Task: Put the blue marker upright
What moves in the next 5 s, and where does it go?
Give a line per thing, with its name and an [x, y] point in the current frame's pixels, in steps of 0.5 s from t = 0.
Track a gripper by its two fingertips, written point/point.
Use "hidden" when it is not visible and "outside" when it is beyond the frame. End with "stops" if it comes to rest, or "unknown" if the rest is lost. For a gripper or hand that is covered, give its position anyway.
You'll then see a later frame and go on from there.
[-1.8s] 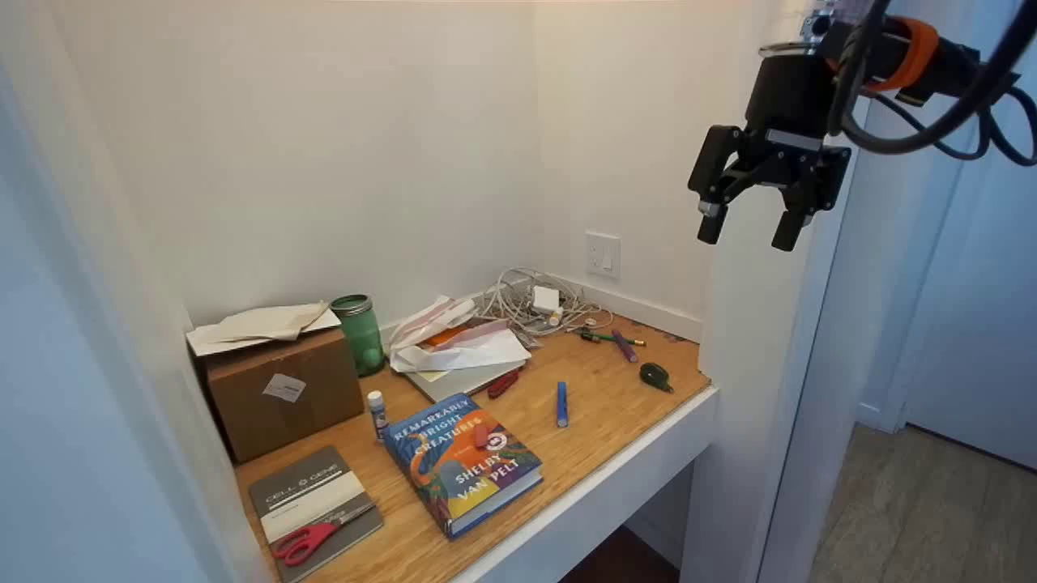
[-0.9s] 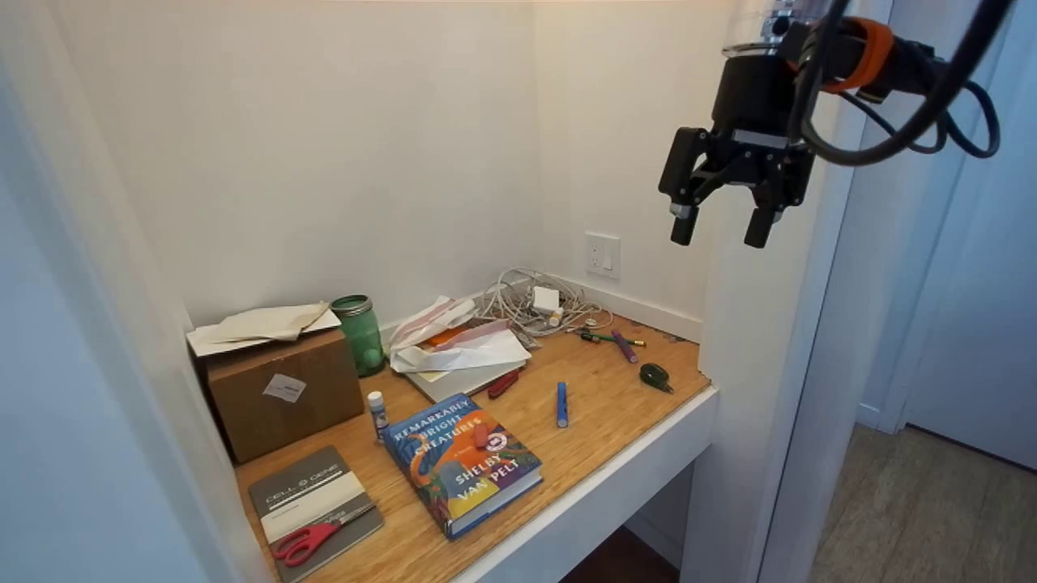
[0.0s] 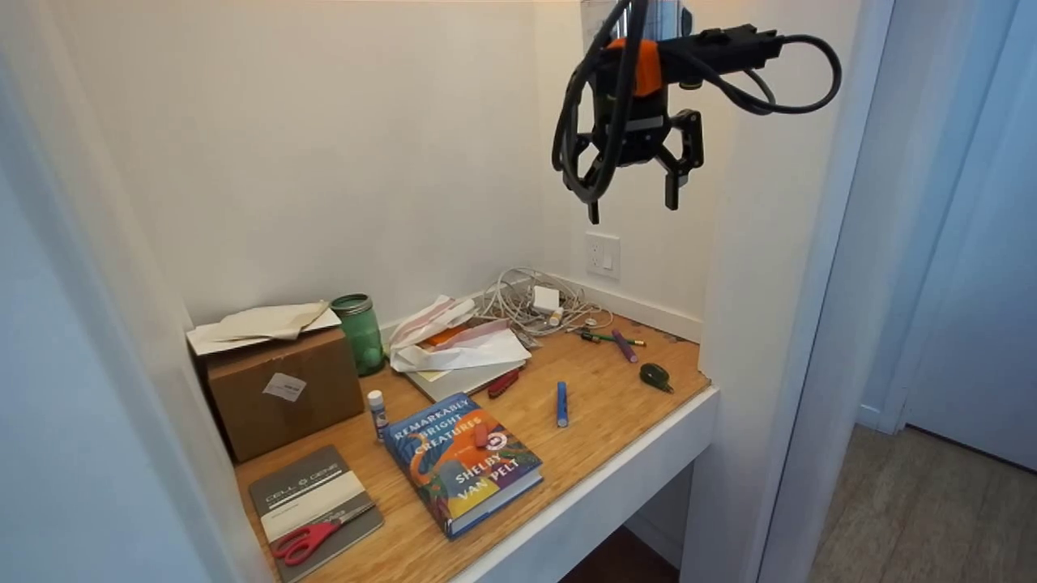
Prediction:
gripper: [668, 206]/[597, 219] [670, 204]/[598, 217] [658, 224]/[592, 235] [618, 262]/[561, 272] [592, 308]/[540, 319] [592, 310]/[540, 322] [600, 329]/[550, 340] [601, 362]/[553, 369] [592, 383]/[545, 386] stops

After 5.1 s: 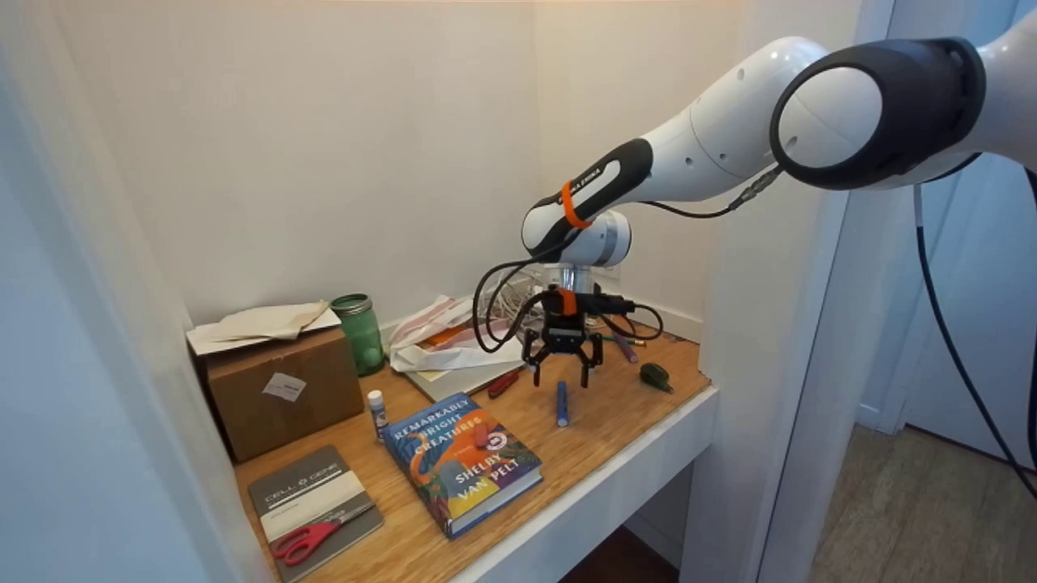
blue marker: [562, 403] [562, 403] [562, 403] [564, 403] [568, 403] [572, 403] [567, 397] [561, 390] [555, 384] stops
gripper: [585, 387]/[541, 386] [577, 393]/[551, 393] [580, 395]/[552, 394] [588, 397]/[557, 396] [588, 398]/[556, 397] [577, 400]/[568, 400] [571, 399]/[563, 398] [565, 378]/[557, 377] [557, 377]/[549, 377] [553, 377]/[547, 378] [548, 377]/[543, 378]

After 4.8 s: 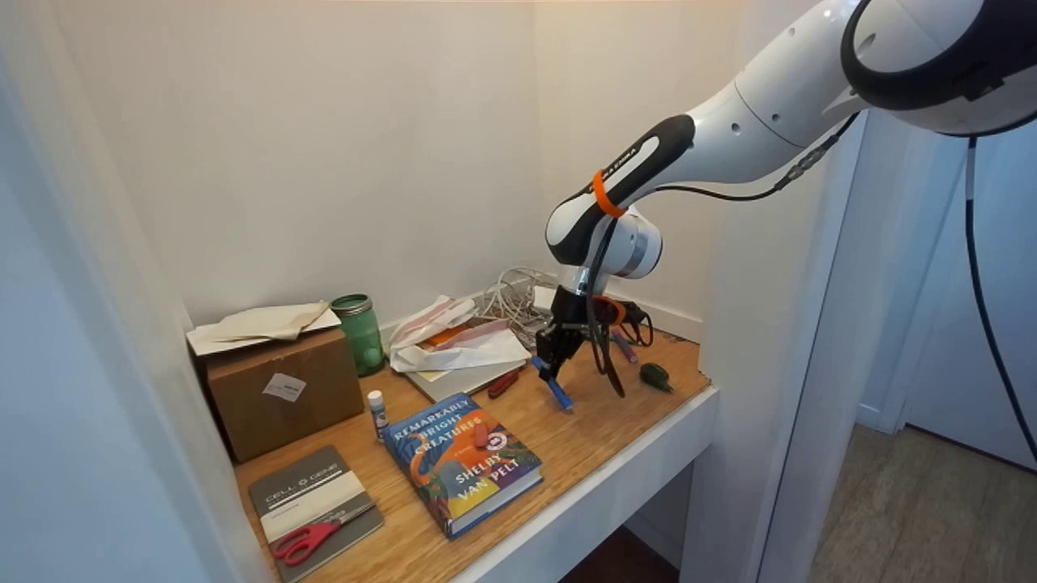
blue marker: [553, 384] [546, 379] [542, 369] [537, 359] [532, 354] stops
gripper: [552, 378]/[546, 379] [547, 375]/[542, 376] [545, 370]/[541, 371] [539, 353]/[534, 355] [531, 348]/[527, 350] stops

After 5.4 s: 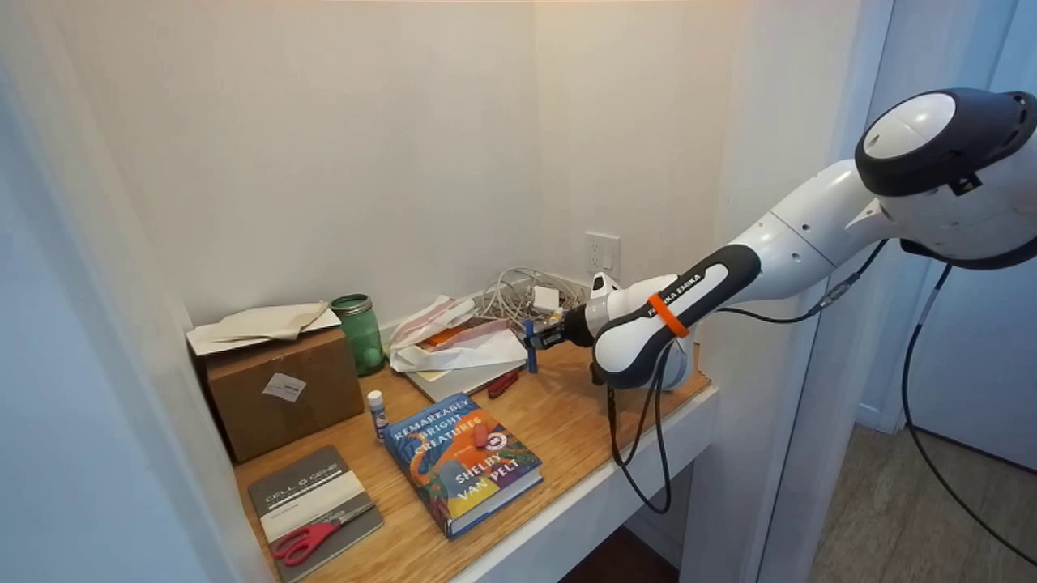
gripper: [532, 341]/[527, 344] [534, 341]/[529, 344] [538, 342]/[528, 349] [553, 341]/[530, 357] [551, 339]/[527, 355] [562, 337]/[536, 349] [560, 334]/[531, 340] [569, 326]/[536, 329] [571, 330]/[536, 336] [576, 329]/[538, 335] [578, 313]/[539, 319]

